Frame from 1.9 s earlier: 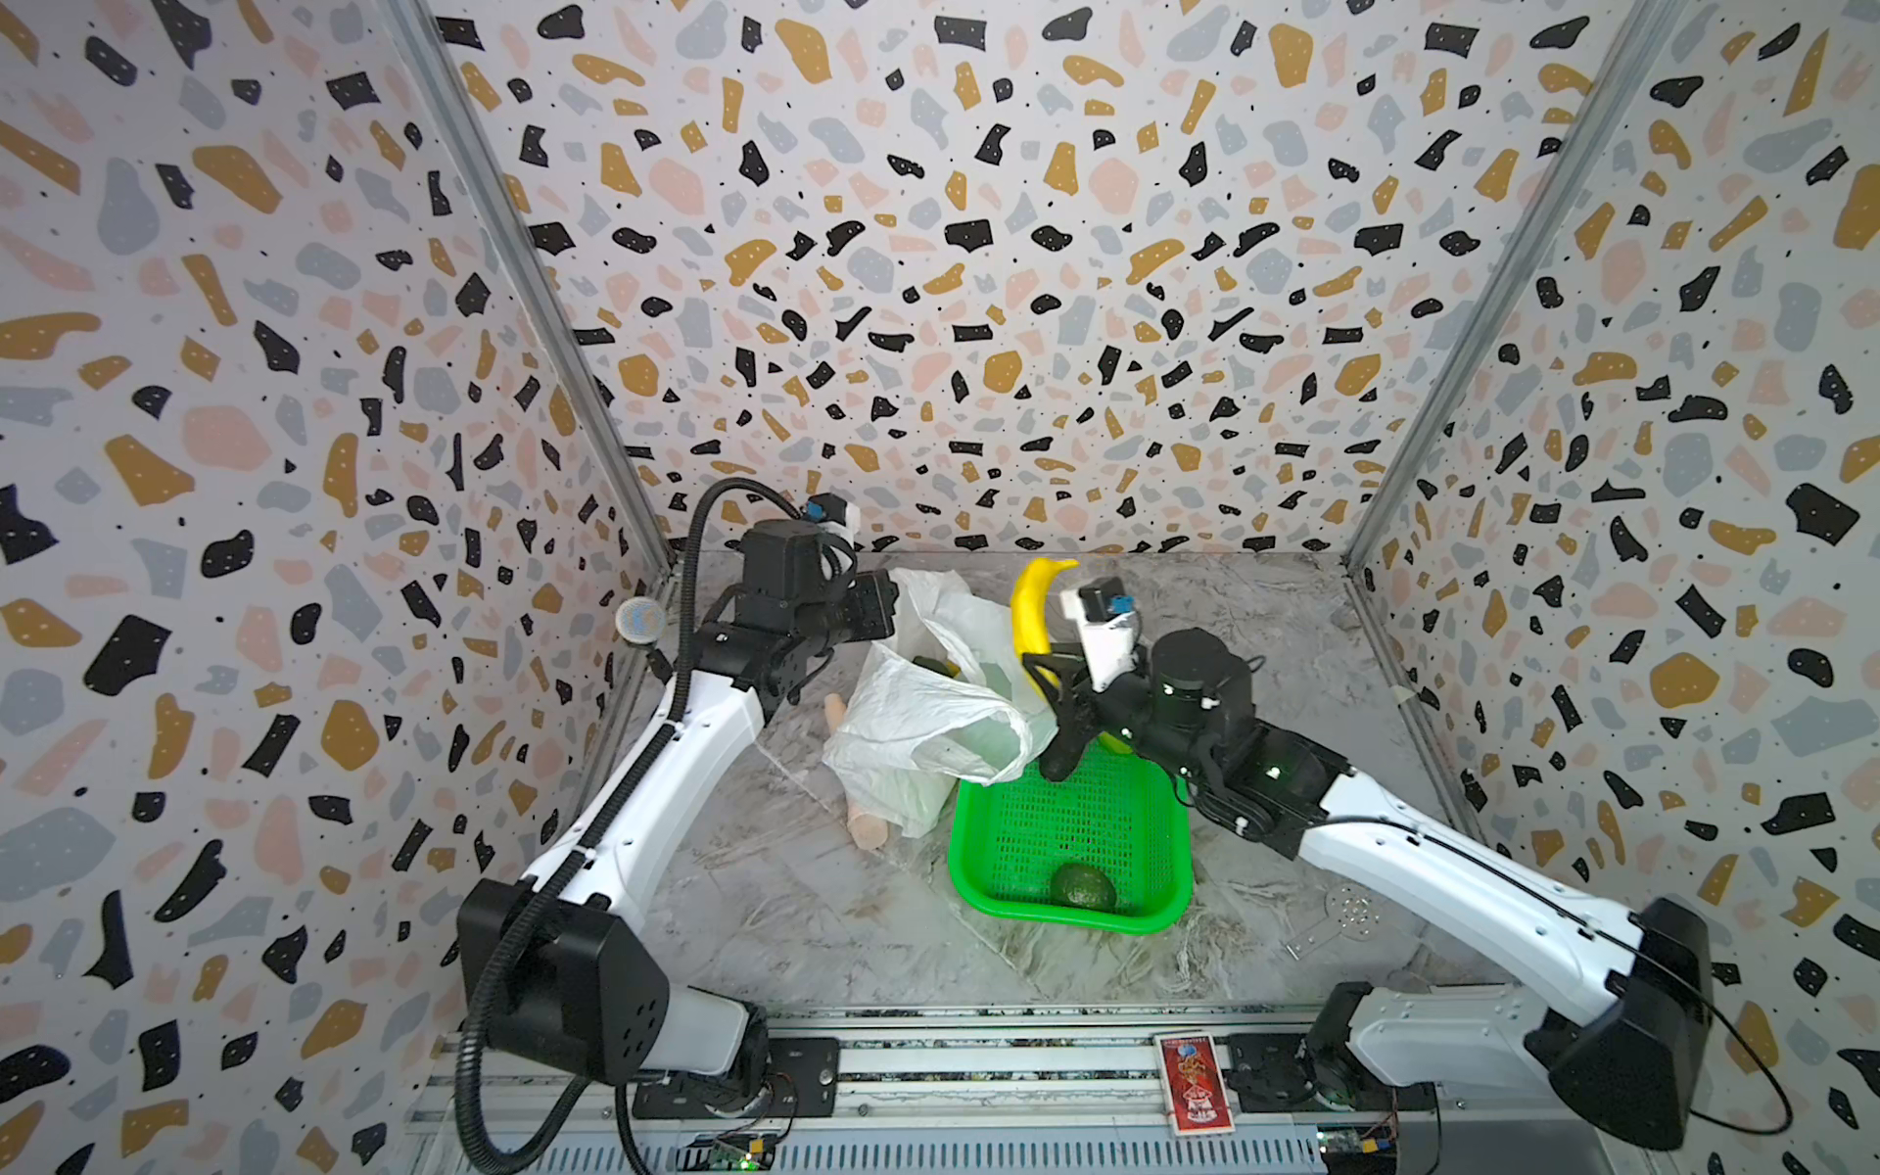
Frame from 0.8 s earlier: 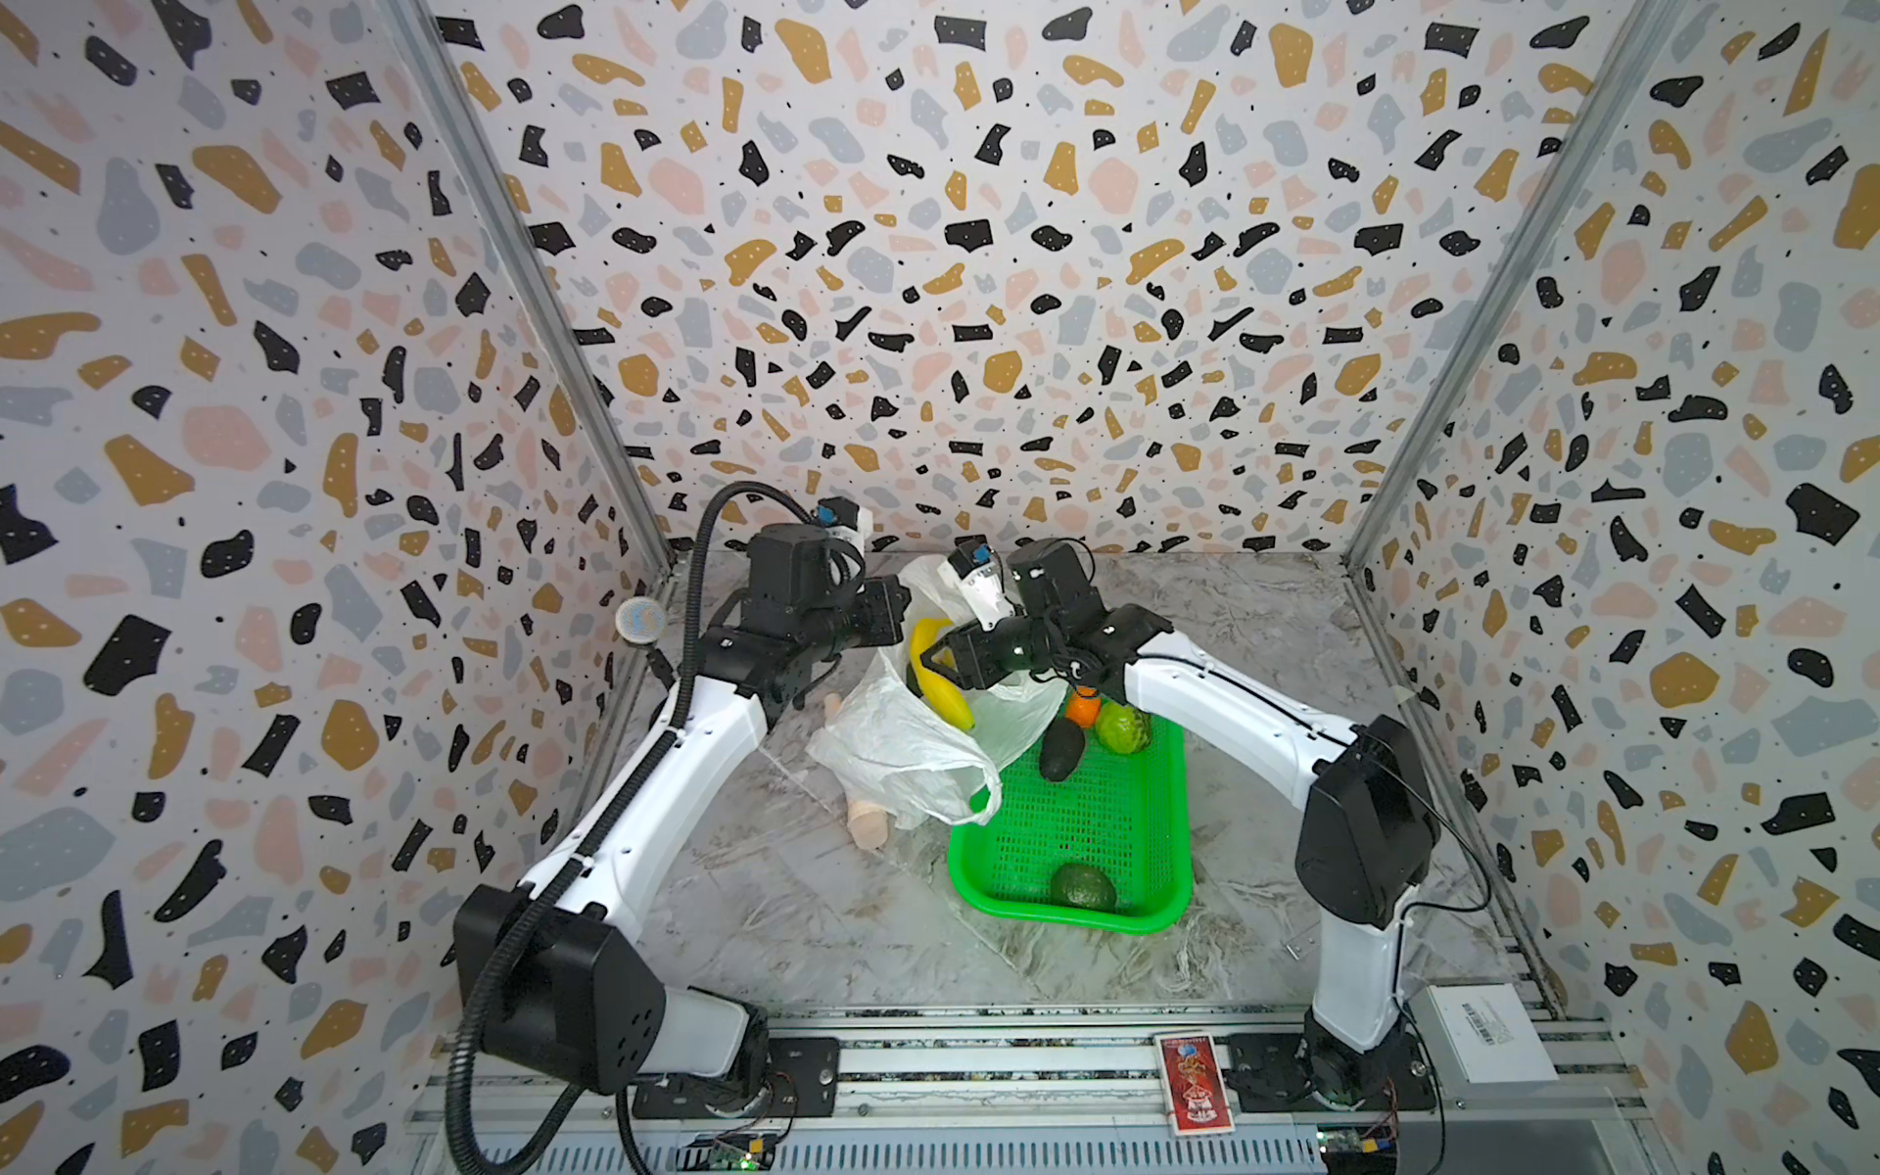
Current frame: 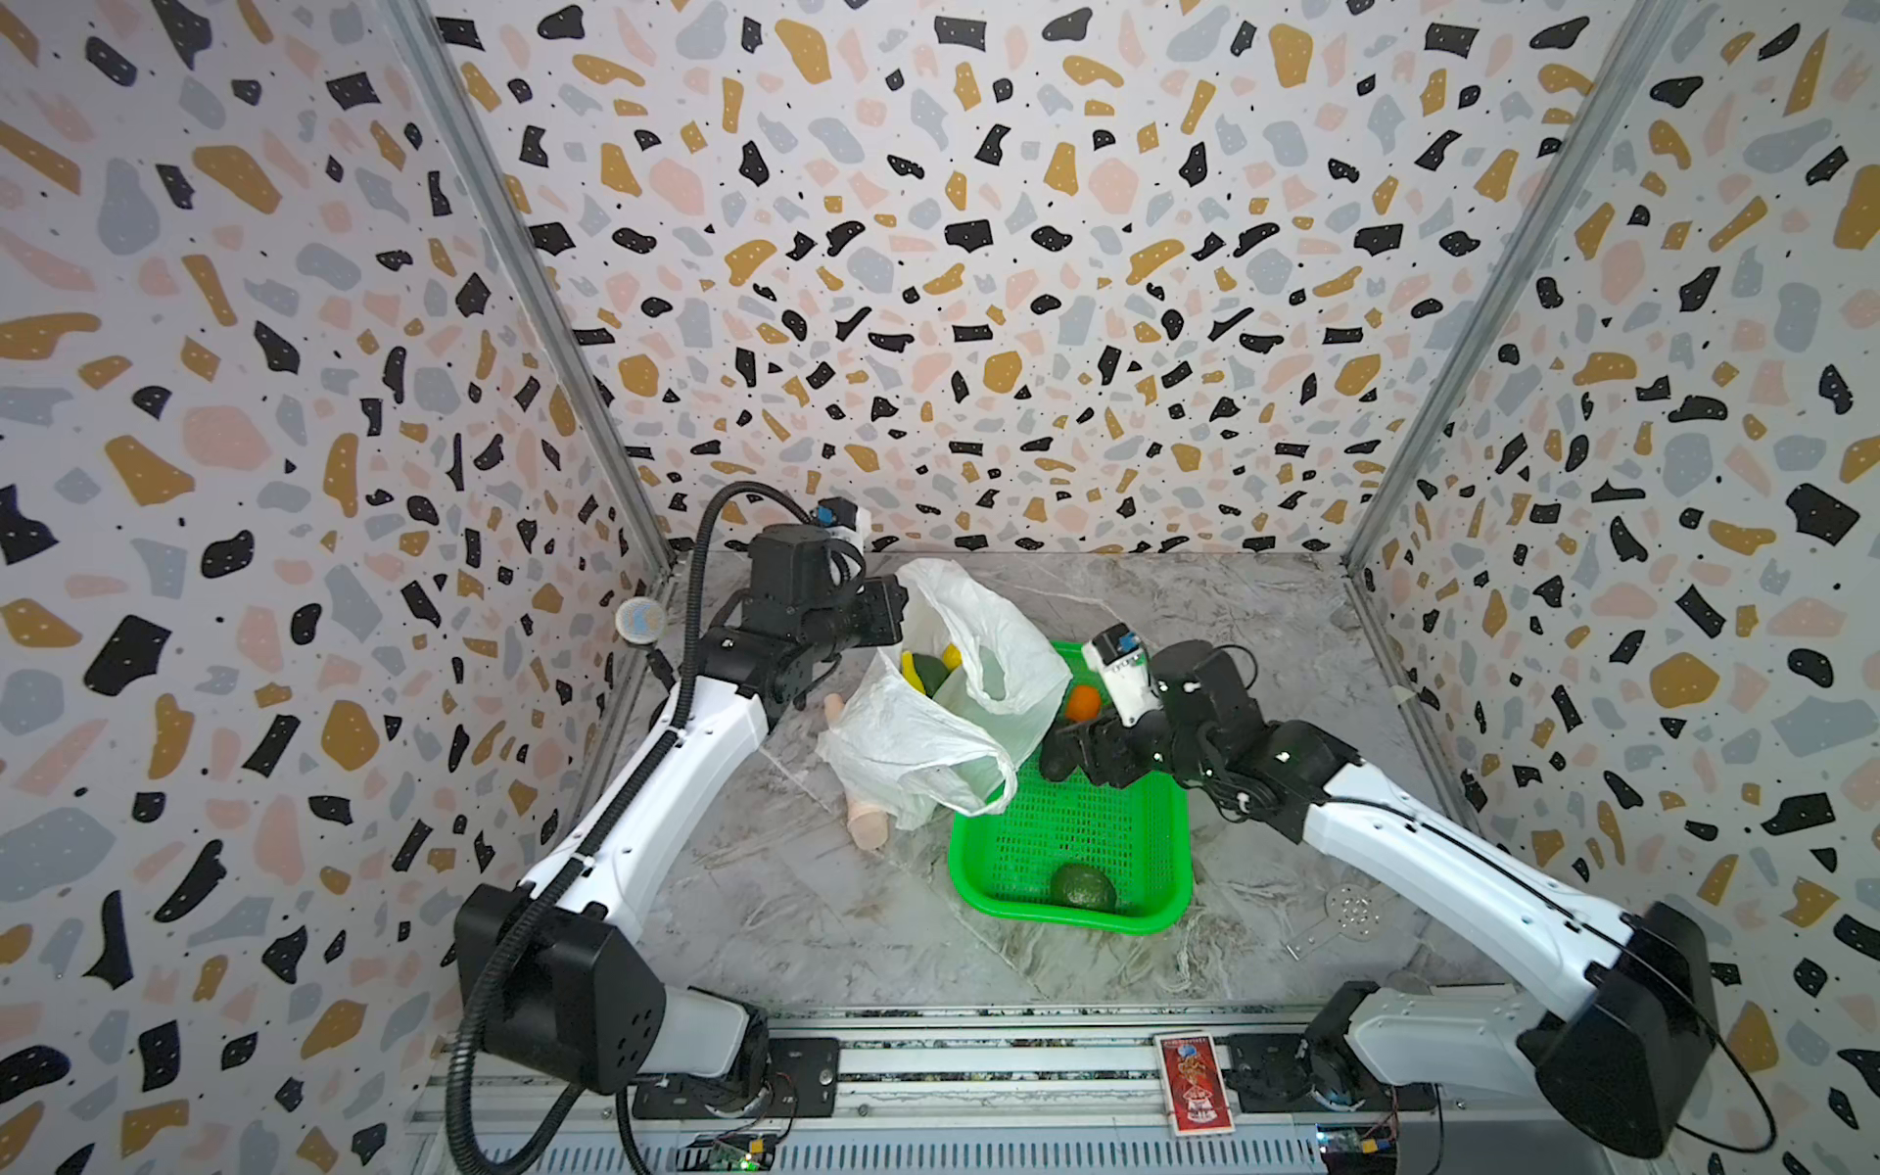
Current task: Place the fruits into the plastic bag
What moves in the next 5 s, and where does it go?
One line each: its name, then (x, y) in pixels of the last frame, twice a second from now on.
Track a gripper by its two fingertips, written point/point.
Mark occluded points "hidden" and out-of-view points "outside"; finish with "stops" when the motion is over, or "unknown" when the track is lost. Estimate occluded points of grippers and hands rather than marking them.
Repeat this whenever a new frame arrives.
round dark green avocado: (1081, 884) (1099, 895) (1109, 896) (1109, 831) (1085, 718) (977, 698) (929, 681) stops
right gripper: (1046, 758)/(1061, 731) (1066, 853)/(1099, 832) (1079, 905)/(1123, 886) (1082, 838)/(1116, 814) (1054, 724)/(1074, 695) (956, 708)/(976, 679) (932, 686)/(939, 657) (1026, 690)/(1026, 660) (1063, 717)/(1069, 689) (1039, 735)/(1048, 709) (1080, 726)/(1085, 696)

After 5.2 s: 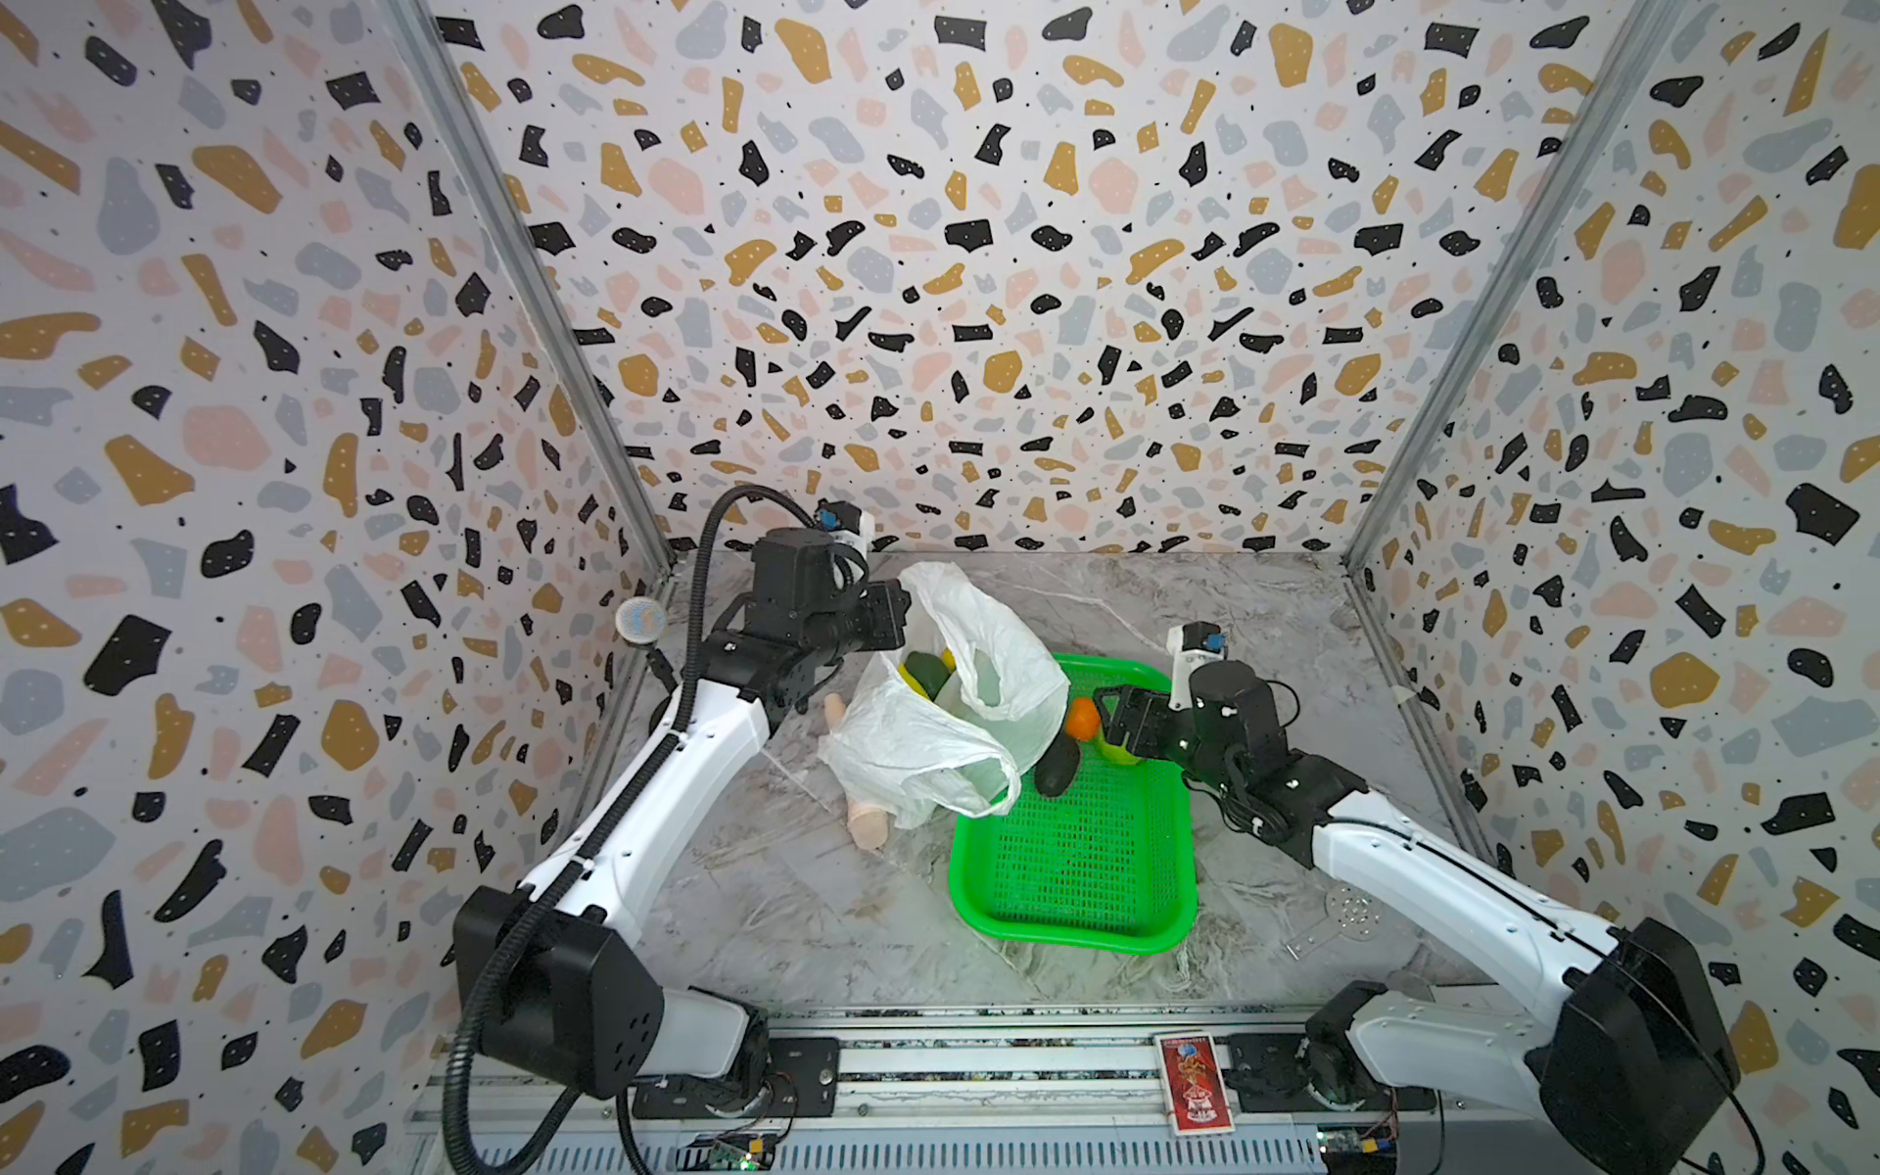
black oblong avocado: (1054, 767) (1054, 767) (1057, 769) (1099, 654) (981, 709) hidden hidden hidden hidden hidden hidden
light green bumpy fruit: (1125, 740) hidden hidden (1125, 740) hidden (1125, 740) (1125, 740) (1117, 753) (1105, 763) hidden (999, 632)
right gripper: (1101, 726)/(1104, 693) (1040, 773)/(1046, 737) (1043, 781)/(1057, 751) (1084, 672)/(1112, 653) (966, 724)/(979, 696) (1093, 678)/(1090, 639) (1104, 710)/(1132, 692) (1090, 758)/(1134, 744) (1079, 769)/(1126, 754) (1065, 785)/(1105, 767) (998, 700)/(1037, 679)

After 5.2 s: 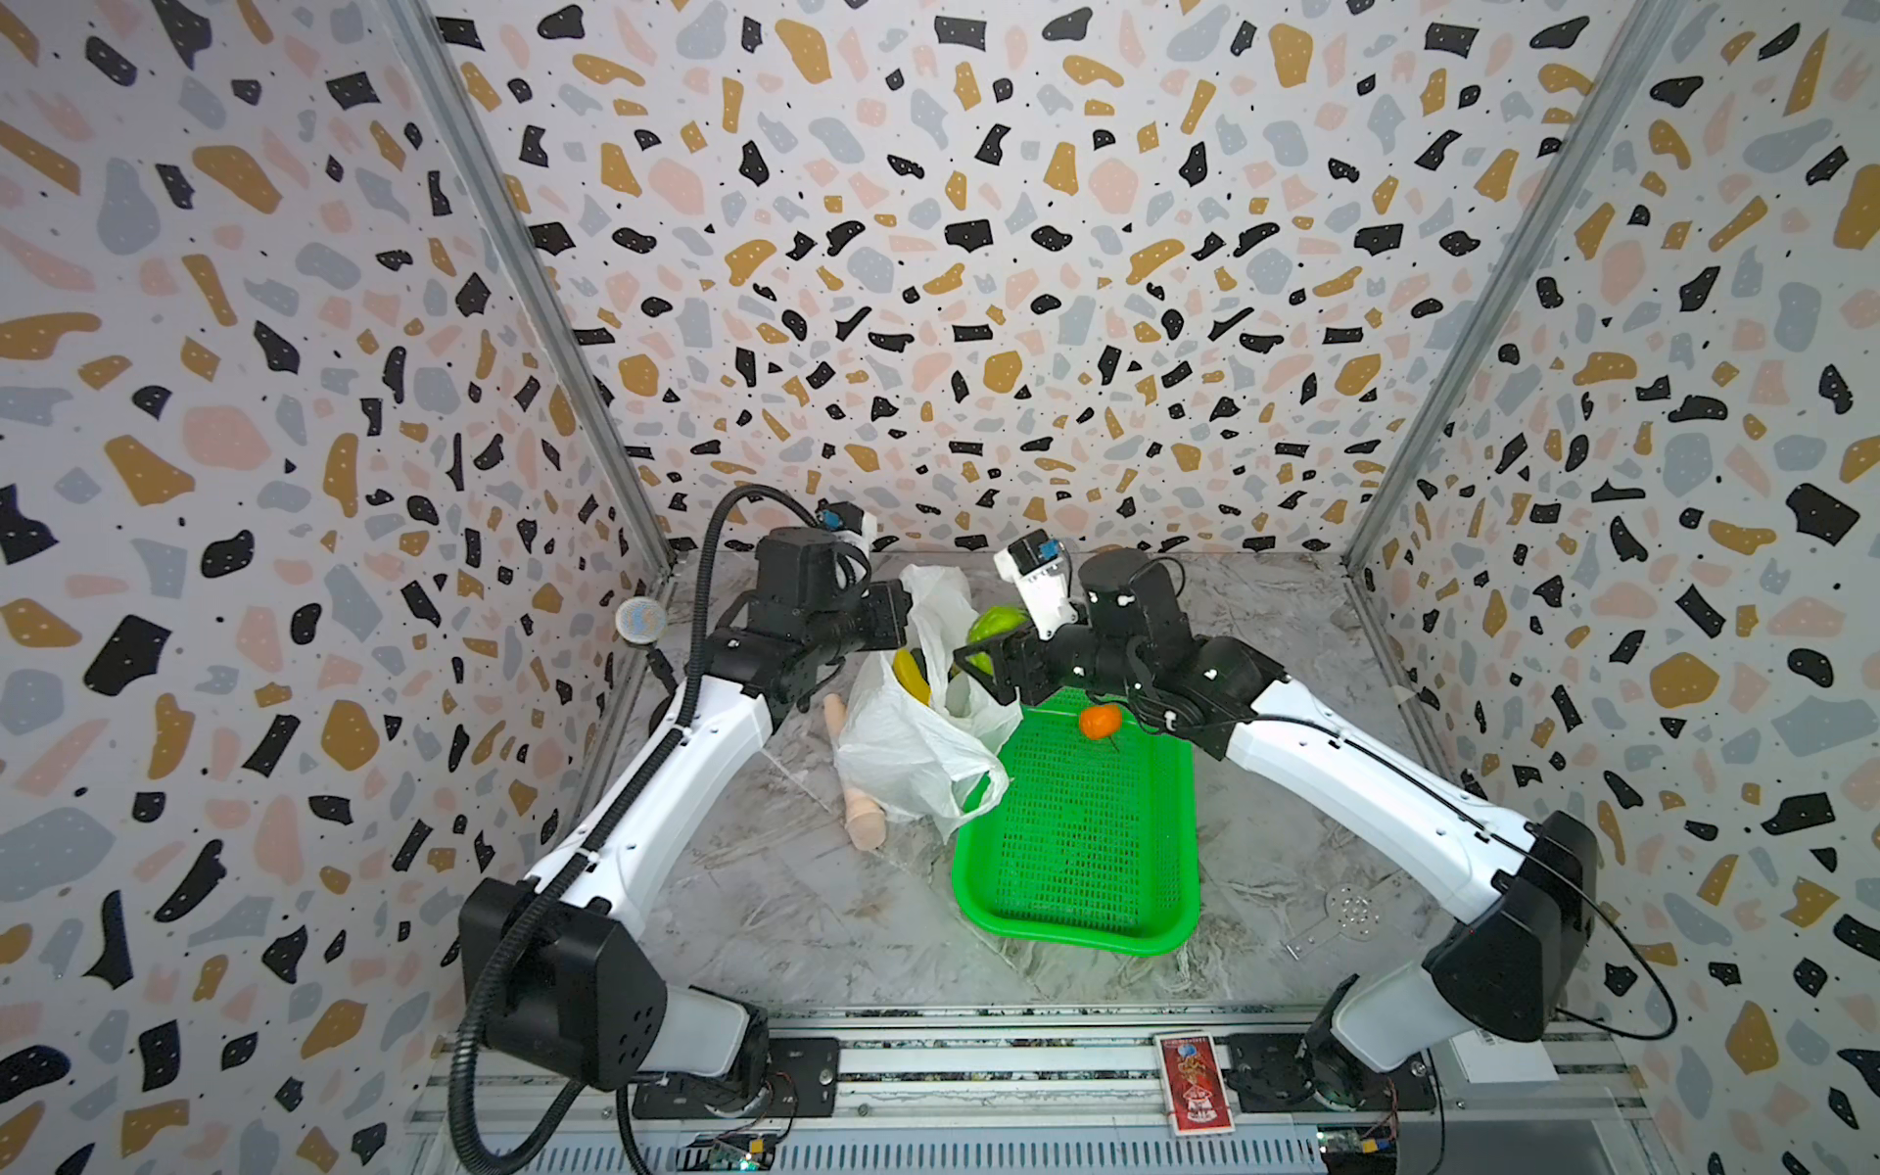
yellow banana: (920, 679) (923, 679) (932, 676) (965, 666) (981, 661) stops
light green bumpy fruit: (999, 632) (952, 649) (932, 664) (948, 700) stops
small orange: (1099, 720) (1099, 720) (1099, 720) (1101, 720) (1110, 723) hidden hidden hidden hidden (958, 652) (946, 671)
white plastic bag: (928, 699) (928, 699) (932, 696) (949, 683) stops
right gripper: (967, 661)/(1005, 637) (925, 664)/(955, 637) (917, 656)/(937, 629) (995, 659)/(991, 623) (1105, 705)/(1081, 661) (1092, 739)/(1098, 711) (1091, 735)/(1120, 726) (1081, 728)/(1107, 718) (1008, 684)/(1030, 664) (985, 667)/(981, 633) (1028, 714)/(1000, 677)

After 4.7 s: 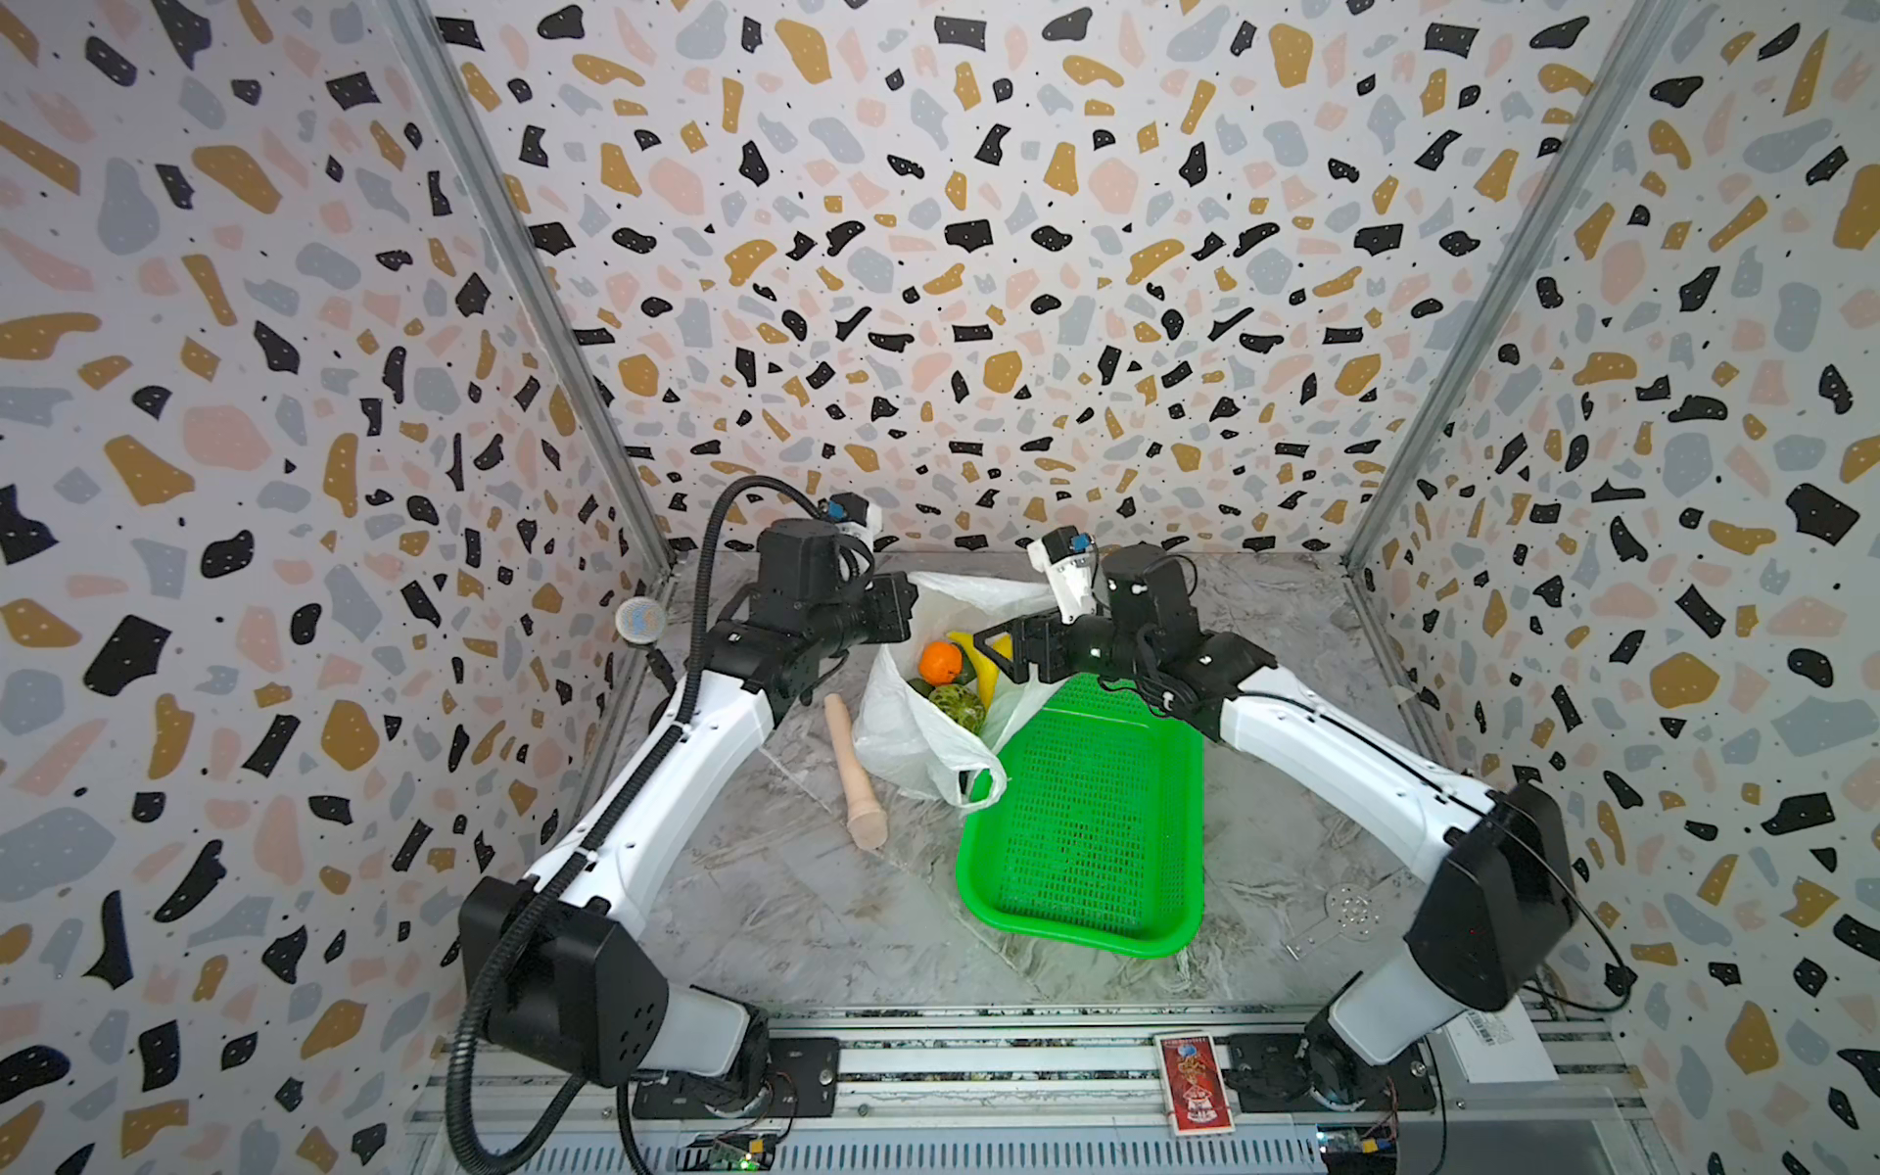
round dark green avocado: (958, 667) (958, 667) (958, 667) (951, 664) hidden hidden hidden (925, 654) stops
light green bumpy fruit: (958, 702) (958, 705) (958, 705) (934, 698) (919, 707) (907, 720) hidden hidden hidden hidden hidden
left gripper: (913, 599)/(913, 611) (913, 599)/(913, 611) (913, 599)/(913, 611) (890, 595)/(890, 606) (882, 597)/(882, 609) (879, 601)/(879, 613) (882, 553)/(882, 565) (884, 570)/(884, 582) stops
right gripper: (1007, 676)/(978, 634) (1042, 739)/(1015, 705) (1030, 733)/(1013, 710) (1002, 679)/(996, 666) (998, 644)/(995, 633) (1001, 617)/(998, 605) (1031, 647)/(1025, 635) (1023, 694)/(1005, 671) (957, 781)/(937, 758) stops

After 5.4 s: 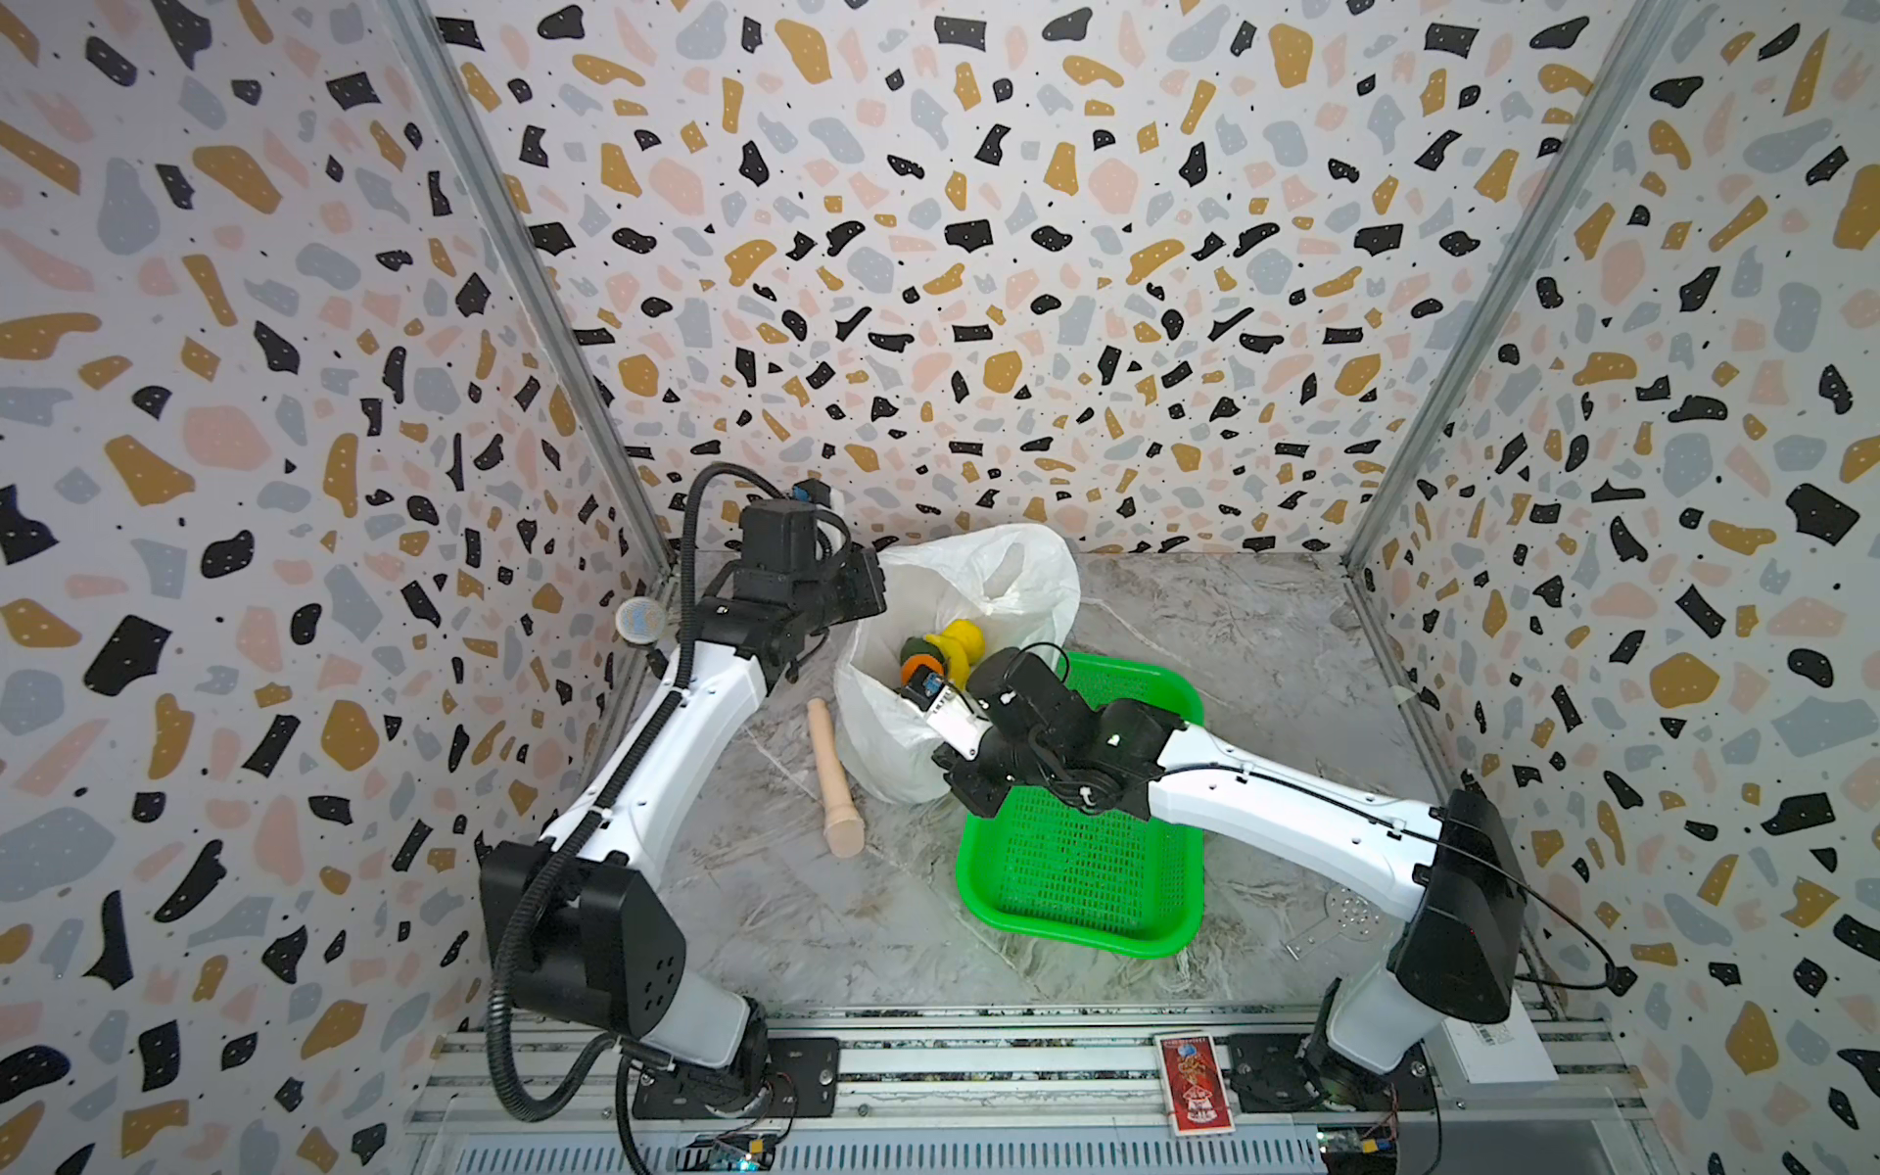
white plastic bag: (946, 658) (991, 656) (1036, 654) (1076, 659) (1093, 684) (1087, 682) stops
green plastic basket: (1084, 808) (1105, 812) (1126, 816) (1147, 821) (1166, 828) (1162, 821) stops
left gripper: (884, 579)/(884, 590) (832, 587)/(842, 596) (779, 595)/(800, 601) (738, 612)/(770, 615) (742, 660)/(783, 660) (747, 691)/(788, 691) (748, 704)/(789, 704) (745, 708)/(786, 708) (742, 709)/(784, 710) (734, 713)/(780, 715) (720, 717)/(768, 718)
right gripper: (949, 781)/(937, 755) (1056, 732)/(1053, 708) (1163, 683)/(1170, 661) (1251, 670)/(1266, 650) (1260, 778)/(1279, 759) (1247, 773)/(1266, 752) (1222, 748)/(1235, 724) (1223, 749)/(1228, 708) (1258, 773)/(1267, 720) (1277, 777)/(1298, 733) (1246, 767)/(1252, 721)

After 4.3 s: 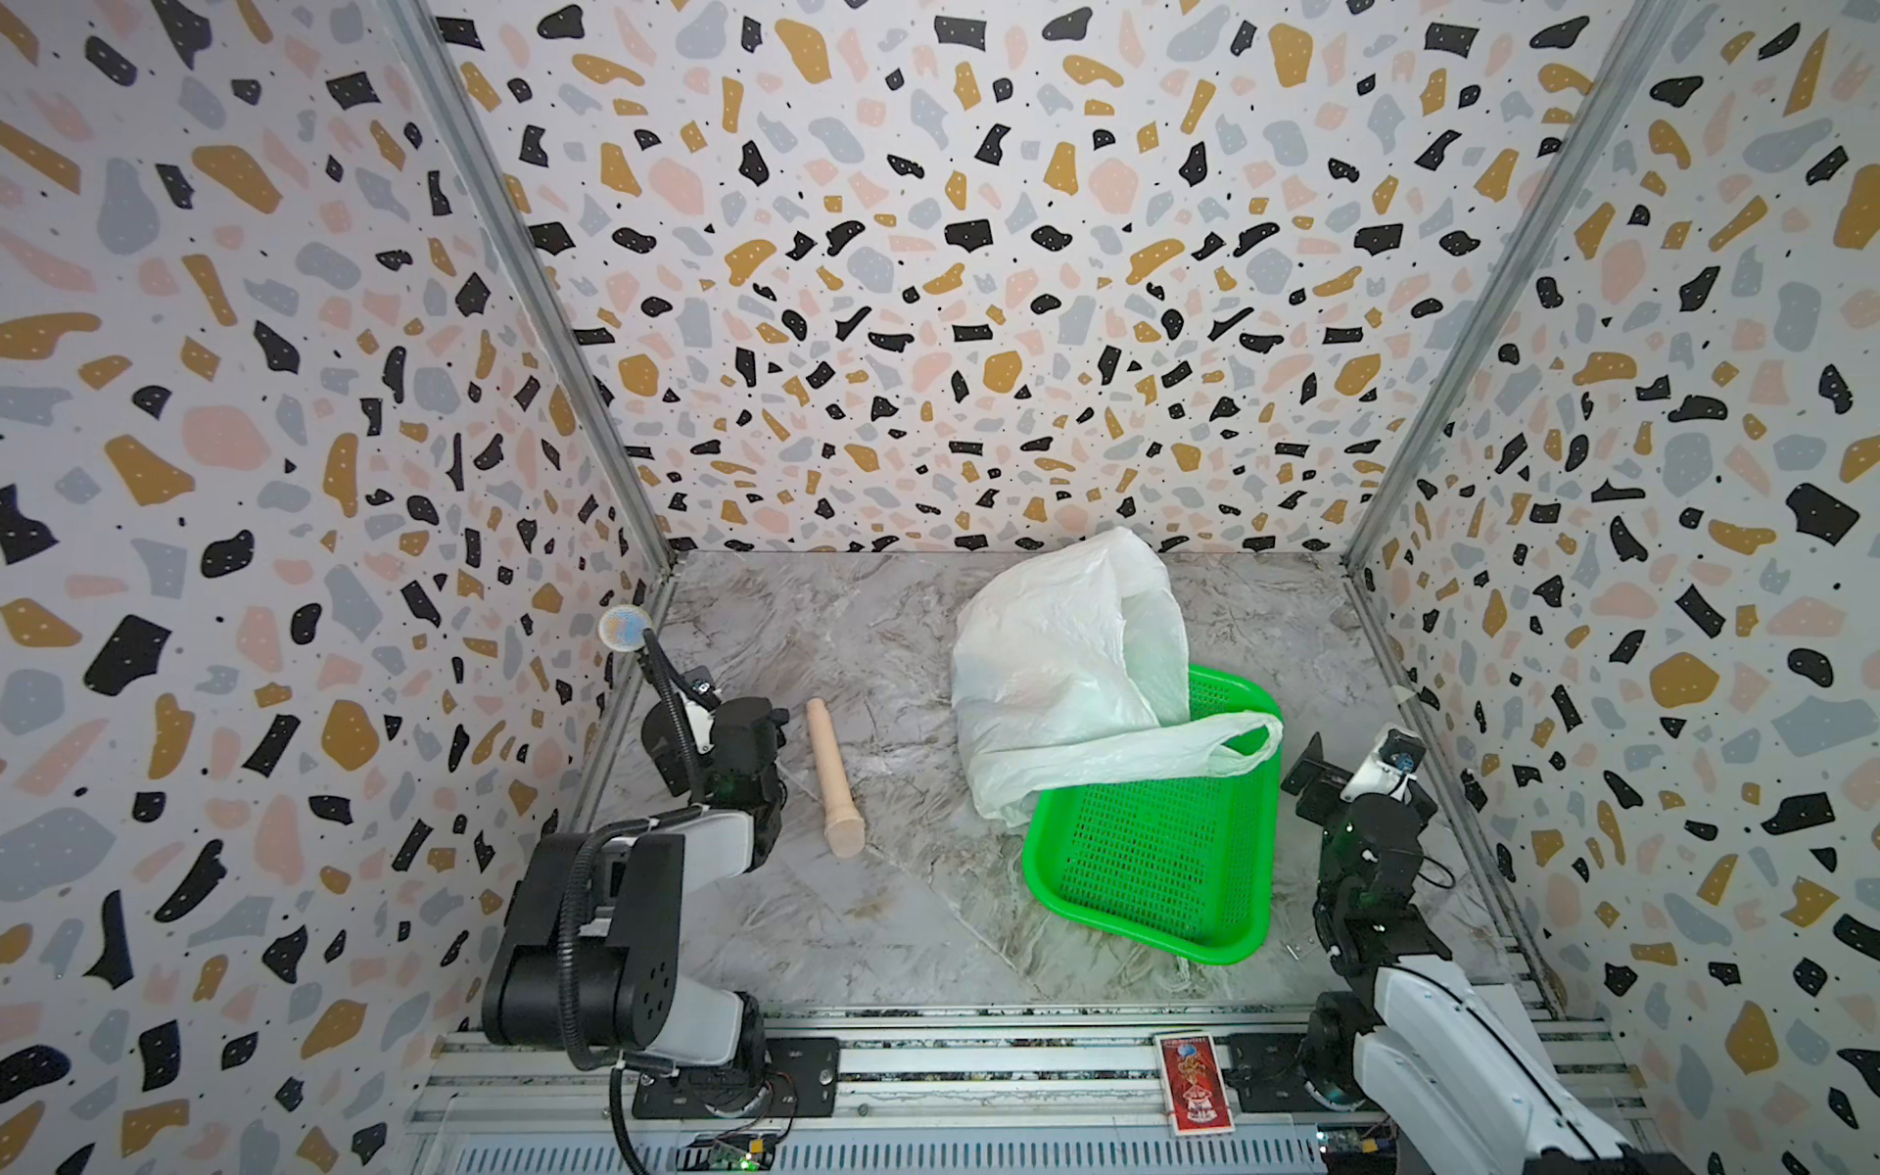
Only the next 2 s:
right gripper: (1289, 781)/(1316, 737) (1259, 771)/(1271, 726) (1228, 761)/(1225, 714) stops

